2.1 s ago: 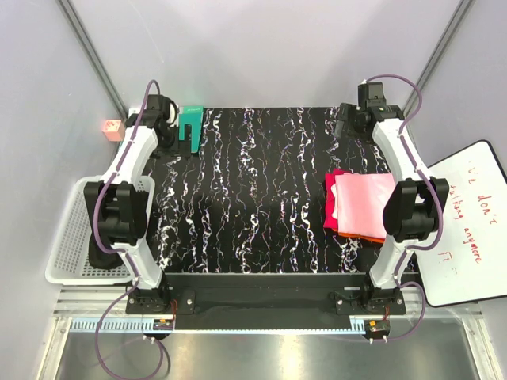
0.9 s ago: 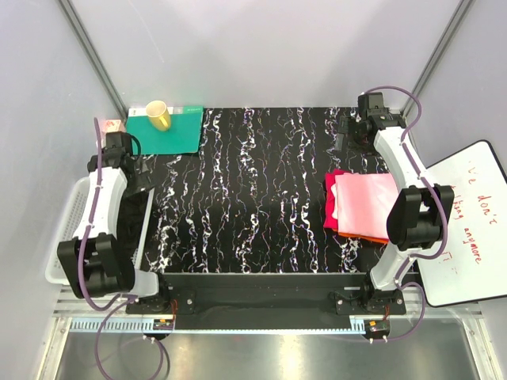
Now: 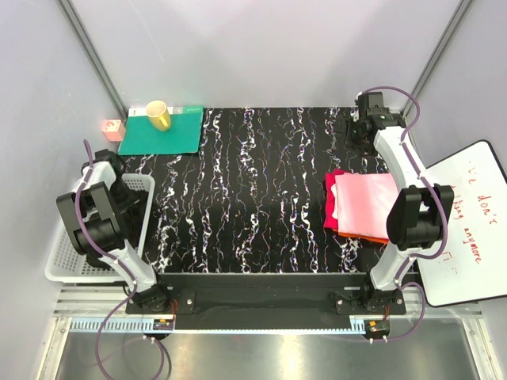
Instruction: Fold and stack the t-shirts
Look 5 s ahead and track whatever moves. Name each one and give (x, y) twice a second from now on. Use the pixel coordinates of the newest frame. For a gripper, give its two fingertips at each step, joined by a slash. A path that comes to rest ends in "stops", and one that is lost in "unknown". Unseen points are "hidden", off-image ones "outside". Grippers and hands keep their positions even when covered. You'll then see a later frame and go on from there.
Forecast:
black printed t-shirt: (117, 228) (120, 222) (133, 202) (189, 140) (290, 209) (276, 221) (276, 221) (276, 221) (276, 221) (269, 216) (247, 201)
robot's left gripper: (132, 219)/(132, 219) (116, 203)/(116, 203) (130, 188)/(130, 188) (193, 120)/(193, 120) (282, 188)/(282, 188) (219, 209)/(243, 199) (234, 196)/(260, 193) (244, 209)/(249, 208) (243, 202)/(243, 202) (238, 198)/(238, 198) (217, 159)/(217, 159)
robot's right gripper: (333, 151)/(359, 155) (332, 149)/(357, 154) (329, 151)/(353, 156) (334, 170)/(360, 174) (342, 171)/(369, 176) (332, 175)/(358, 179) (293, 181)/(314, 179) (271, 201)/(290, 196) (270, 213)/(284, 210) (276, 220)/(276, 220) (281, 169)/(281, 169)

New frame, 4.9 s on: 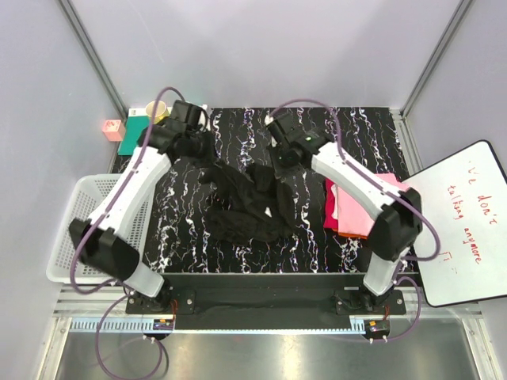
black printed t-shirt: (249, 204) (240, 185) (227, 174) (230, 169) (236, 168) (295, 190) (293, 194) (290, 190) (293, 196) (266, 196) (252, 221)
robot's left gripper: (220, 164)/(220, 164) (187, 148)/(187, 148) (143, 115)/(143, 115) (144, 89)/(144, 89) (218, 132)/(218, 132) (290, 197)/(291, 197) (274, 191)/(298, 198) (234, 188)/(259, 190) (256, 183)/(256, 183) (215, 160)/(215, 160) (188, 244)/(214, 240)
robot's right gripper: (278, 176)/(278, 176) (317, 147)/(317, 147) (360, 127)/(360, 127) (335, 112)/(335, 112) (317, 96)/(317, 96) (360, 134)/(360, 134) (344, 144)/(344, 144) (343, 135)/(343, 135) (355, 171)/(355, 171) (349, 179)/(349, 179) (338, 229)/(338, 229)

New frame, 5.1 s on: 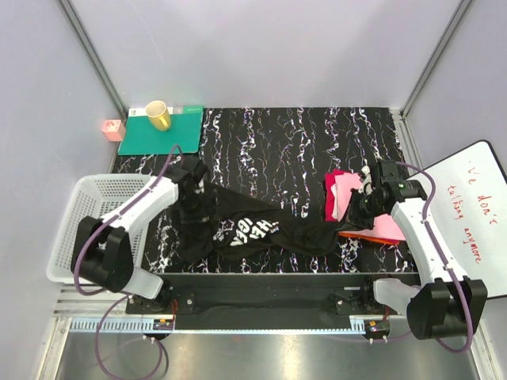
black printed t-shirt: (250, 226) (250, 226) (250, 225) (250, 224) (250, 222) (251, 200) (255, 171) (256, 193) (257, 203) stops
robot's left gripper: (189, 232)/(217, 228) (199, 187)/(224, 184) (189, 182)/(211, 178) (195, 189)/(214, 186) (204, 189)/(204, 189) (194, 146)/(194, 146) (168, 137)/(168, 137) (181, 194)/(181, 194) (184, 195)/(184, 195) (186, 199)/(186, 199) (188, 201)/(188, 201)
robot's right gripper: (337, 228)/(337, 228) (336, 220)/(336, 220) (335, 217)/(335, 217) (335, 216)/(335, 216) (335, 211)/(335, 211) (340, 163)/(340, 163) (349, 160)/(349, 160) (335, 209)/(343, 213) (317, 221)/(331, 227) (299, 255)/(313, 254) (292, 259)/(306, 255)

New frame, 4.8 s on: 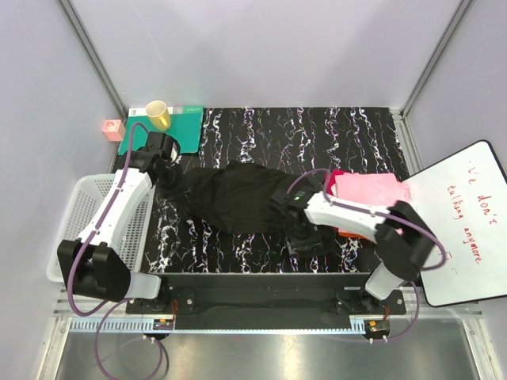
black printed t-shirt: (257, 204) (257, 204) (257, 204) (248, 188) (250, 188) (247, 200) (237, 215) (245, 206) (250, 190) (250, 184) (258, 162)
robot's left gripper: (187, 200)/(187, 200) (188, 200)/(188, 200) (188, 199)/(188, 199) (171, 152)/(171, 152) (126, 135)/(126, 135) (80, 161)/(80, 161) (152, 118)/(152, 118) (170, 125)/(170, 125) (177, 139)/(177, 139) (178, 137)/(178, 137) (160, 101)/(160, 101)
robot's right gripper: (298, 258)/(312, 255) (292, 256)/(305, 251) (313, 247)/(313, 247) (295, 165)/(295, 165) (355, 121)/(355, 121) (399, 160)/(399, 160) (346, 137)/(346, 137) (313, 136)/(313, 136) (311, 117)/(311, 117) (316, 127)/(316, 127) (339, 89)/(339, 89)

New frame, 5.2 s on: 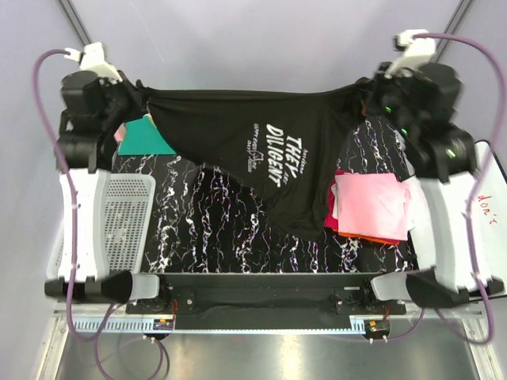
black printed t-shirt: (263, 148) (252, 164) (259, 205) (247, 222) (247, 216) (242, 204) stops
robot's left gripper: (146, 94)/(146, 94) (106, 100)/(106, 100) (67, 132)/(67, 132) (156, 122)/(156, 122) (182, 152)/(182, 152) (168, 132)/(168, 132) (168, 136)/(168, 136) (171, 141)/(171, 141) (171, 137)/(171, 137) (171, 141)/(171, 141) (167, 148)/(167, 148)
robot's right gripper: (362, 85)/(362, 85) (400, 95)/(400, 95) (442, 132)/(442, 132) (324, 112)/(324, 112) (290, 129)/(290, 129) (293, 126)/(301, 126) (291, 132)/(308, 132) (287, 139)/(302, 139) (295, 139)/(295, 139) (302, 116)/(302, 116) (308, 130)/(308, 130)

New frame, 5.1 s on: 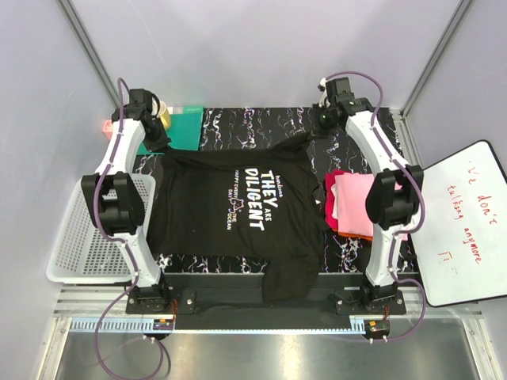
black printed t-shirt: (240, 207) (240, 215) (240, 221) (240, 221) (240, 221) (240, 221) (240, 221) (242, 215) (245, 202) stops
robot's left gripper: (166, 151)/(166, 151) (163, 170)/(163, 170) (150, 181)/(175, 172) (150, 170)/(175, 161) (158, 171)/(182, 164) (167, 179)/(189, 174) (183, 183)/(183, 183) (183, 171)/(183, 171) (181, 156)/(192, 152) (177, 160)/(198, 153) (187, 166)/(188, 166)
robot's right gripper: (309, 138)/(309, 138) (316, 163)/(316, 163) (315, 209)/(316, 209) (307, 209)/(326, 212) (300, 192)/(316, 193) (307, 184)/(322, 184) (305, 181)/(307, 182) (307, 171)/(307, 171) (315, 152)/(315, 152) (312, 157)/(322, 158) (312, 152)/(322, 154)

